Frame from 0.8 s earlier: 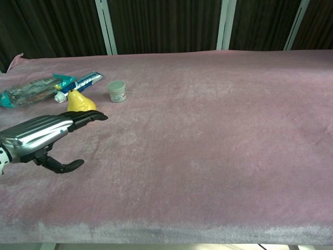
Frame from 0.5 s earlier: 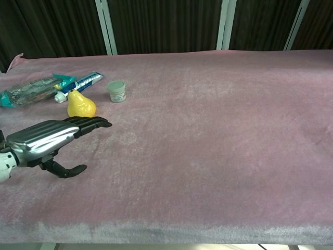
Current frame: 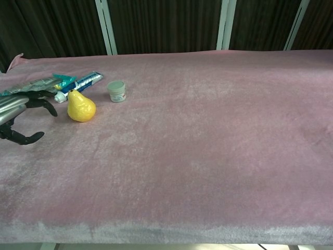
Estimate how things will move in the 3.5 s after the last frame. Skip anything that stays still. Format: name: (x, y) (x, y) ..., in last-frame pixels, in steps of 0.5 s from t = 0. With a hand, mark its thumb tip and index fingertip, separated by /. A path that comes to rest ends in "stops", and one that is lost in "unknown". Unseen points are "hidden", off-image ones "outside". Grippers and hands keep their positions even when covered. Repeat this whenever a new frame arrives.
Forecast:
small white die: hidden (27, 142) (27, 142) (27, 142) (26, 140) (47, 121) (121, 120) (120, 110)
robot hand: (43, 133)/(56, 115) (22, 141)/(30, 130) (23, 145)/(29, 137) (26, 145)/(31, 139) (27, 143)/(30, 138) (48, 125)/(52, 119) (97, 110)/(111, 66) outside

